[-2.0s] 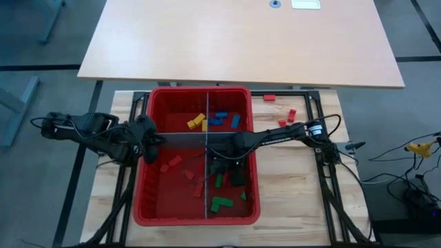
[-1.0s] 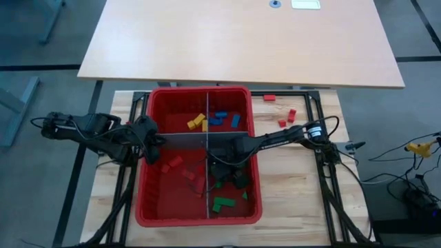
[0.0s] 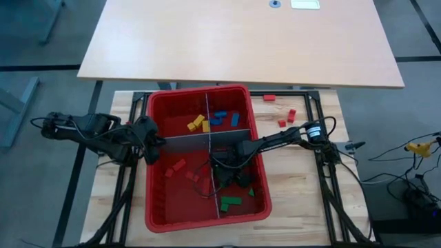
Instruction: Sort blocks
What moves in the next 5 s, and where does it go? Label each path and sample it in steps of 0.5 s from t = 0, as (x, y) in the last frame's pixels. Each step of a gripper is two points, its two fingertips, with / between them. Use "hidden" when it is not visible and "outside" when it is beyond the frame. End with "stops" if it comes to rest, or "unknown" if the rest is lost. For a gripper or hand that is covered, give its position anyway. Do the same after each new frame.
left gripper: (166, 141)/(166, 143) (165, 140)/(165, 142) (165, 139)/(165, 142) (164, 139)/(164, 142) (164, 139)/(164, 142) (164, 138)/(164, 141) (165, 138)/(165, 141) (165, 138)/(165, 141) (175, 139)/(175, 142) (189, 135)/(189, 138) (194, 129)/(197, 138)
right gripper: (225, 184)/(237, 178) (226, 181)/(237, 177) (226, 180)/(236, 176) (228, 180)/(236, 177) (229, 180)/(236, 177) (227, 176)/(235, 173) (225, 169)/(233, 167) (221, 160)/(229, 158) (215, 151)/(221, 147) (203, 142)/(205, 135) (197, 137)/(200, 128)

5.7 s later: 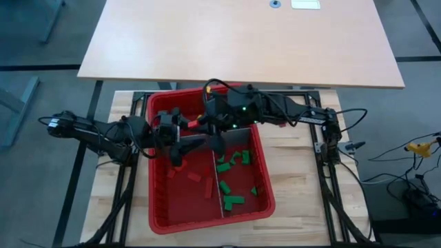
red rectangular block: (194, 124) (193, 125) (188, 141) (191, 161) (199, 165) (202, 156) stops
left gripper: (197, 120)/(205, 141) (199, 124)/(206, 136) (193, 139)/(195, 150) (183, 154)/(182, 168) (176, 155)/(176, 170) (175, 143)/(176, 159) (173, 136)/(176, 151) (173, 133)/(177, 148) (172, 130)/(177, 145) stops
right gripper: (191, 130)/(196, 121) (191, 131)/(196, 120) (192, 132)/(194, 118) (201, 127)/(203, 113) (223, 116)/(225, 103) (253, 99)/(254, 86) (271, 111)/(270, 99) (287, 121)/(285, 108) (292, 121)/(290, 108) stops

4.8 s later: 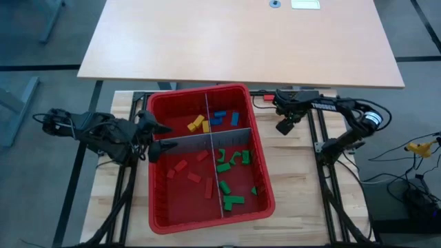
red arch block: hidden hidden hidden hidden (278, 101) (268, 95) (251, 101) (233, 115) (228, 123) stops
left gripper: (173, 130)/(178, 144) (174, 130)/(180, 145) (176, 132)/(183, 145) (179, 132)/(186, 146) (179, 129)/(186, 143) (181, 118)/(188, 137) (189, 113)/(192, 135) (200, 113)/(199, 136) (210, 117)/(212, 140) (218, 116)/(221, 136) (222, 116)/(227, 134)
right gripper: (289, 122)/(291, 108) (289, 121)/(292, 109) (285, 121)/(289, 110) (284, 118)/(288, 107) (280, 110)/(283, 100) (266, 100)/(271, 92) (250, 105)/(257, 97) (235, 120)/(241, 111) (230, 128)/(236, 119) stops

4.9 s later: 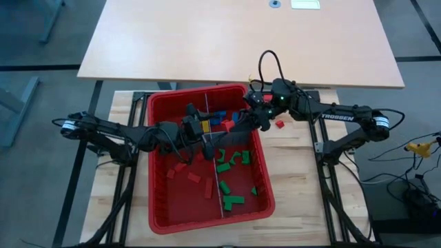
red arch block: (228, 126) (228, 126) (228, 125) (214, 140) (199, 155) (189, 165) (196, 193) (197, 197) stops
left gripper: (222, 116)/(227, 134) (220, 117)/(227, 133) (220, 123)/(226, 132) (207, 138)/(211, 147) (194, 152)/(195, 162) (185, 162)/(185, 173) (180, 159)/(184, 175) (178, 156)/(182, 170) (179, 150)/(184, 165) (180, 146)/(185, 161) (181, 142)/(186, 156)
right gripper: (230, 131)/(236, 122) (230, 131)/(236, 122) (229, 129)/(236, 121) (230, 125)/(236, 117) (231, 121)/(235, 114) (232, 113)/(234, 106) (253, 112)/(254, 105) (274, 114)/(273, 105) (280, 122)/(277, 112) (277, 123)/(274, 113) (275, 124)/(272, 113)

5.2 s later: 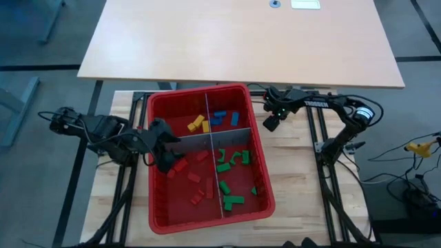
left gripper: (181, 140)/(186, 154) (181, 140)/(186, 154) (181, 140)/(186, 154) (181, 140)/(186, 154) (181, 140)/(186, 154) (181, 140)/(186, 154) (181, 139)/(186, 154) (181, 139)/(187, 154) (181, 137)/(187, 152) (181, 133)/(188, 149) (181, 130)/(188, 147)

